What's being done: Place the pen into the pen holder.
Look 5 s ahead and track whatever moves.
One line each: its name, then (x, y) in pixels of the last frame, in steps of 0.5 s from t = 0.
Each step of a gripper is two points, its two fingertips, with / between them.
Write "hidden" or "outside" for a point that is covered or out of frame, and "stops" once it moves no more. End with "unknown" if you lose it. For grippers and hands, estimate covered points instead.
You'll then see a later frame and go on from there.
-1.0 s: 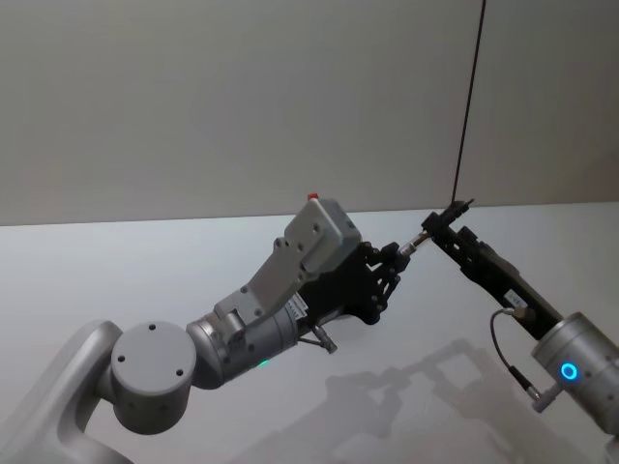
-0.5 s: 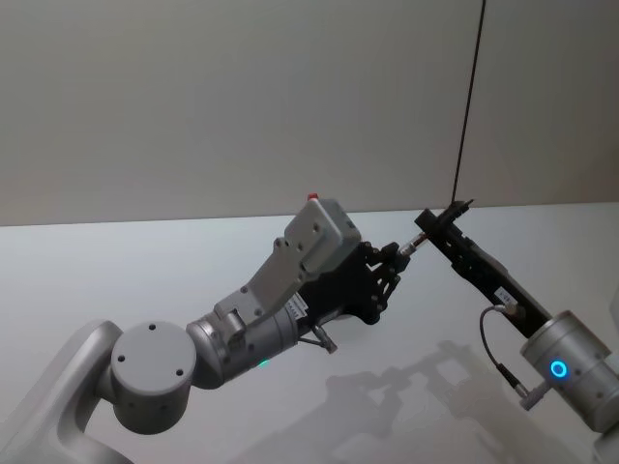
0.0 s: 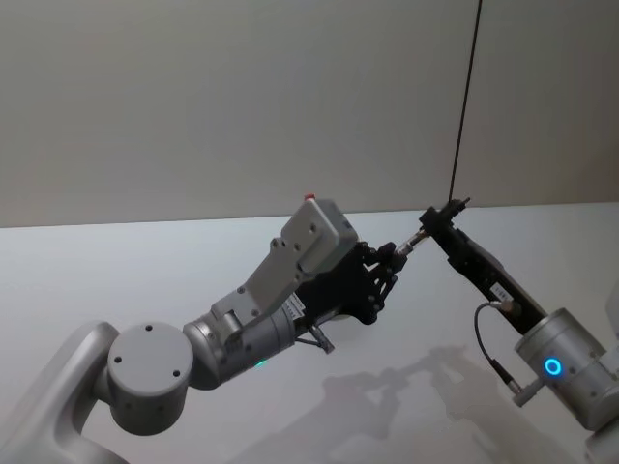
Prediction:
black pen: (422, 236) (423, 233) (429, 239) (436, 247) (438, 240) (438, 232) (429, 217) (416, 202) (400, 191) (385, 185) (372, 182)
left gripper: (393, 246)/(404, 258) (394, 245)/(405, 257) (389, 238)/(415, 263) (382, 230)/(427, 270) (380, 227)/(427, 275) stops
right gripper: (425, 223)/(427, 212) (428, 219)/(432, 208) (433, 216)/(438, 206) (438, 213)/(445, 203) (437, 204)/(444, 194) (433, 195)/(442, 185) (422, 183)/(430, 172) (407, 172)/(416, 161) (391, 162)/(401, 151) (377, 157)/(387, 146) (362, 154)/(373, 144)

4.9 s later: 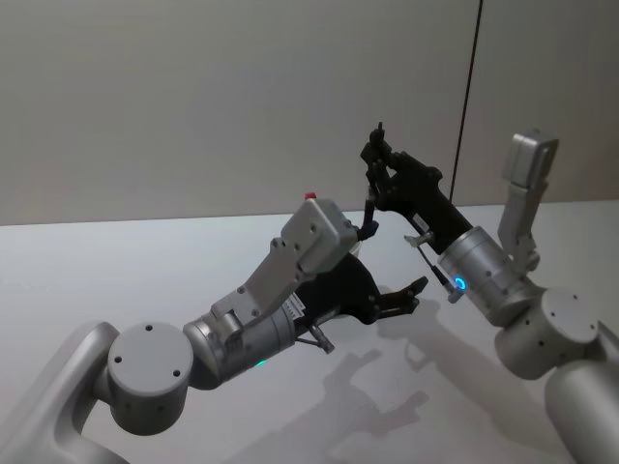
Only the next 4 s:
red-capped pen: (318, 240) (318, 240) (317, 240) (316, 242) (312, 247) (309, 252) stops
right gripper: (365, 154)/(374, 143) (352, 157)/(366, 148) (339, 161)/(358, 153) (329, 165)/(353, 157) (329, 170)/(365, 157) (329, 174)/(377, 157) (350, 176)/(401, 156) (364, 175)/(416, 154) (370, 174)/(421, 153)

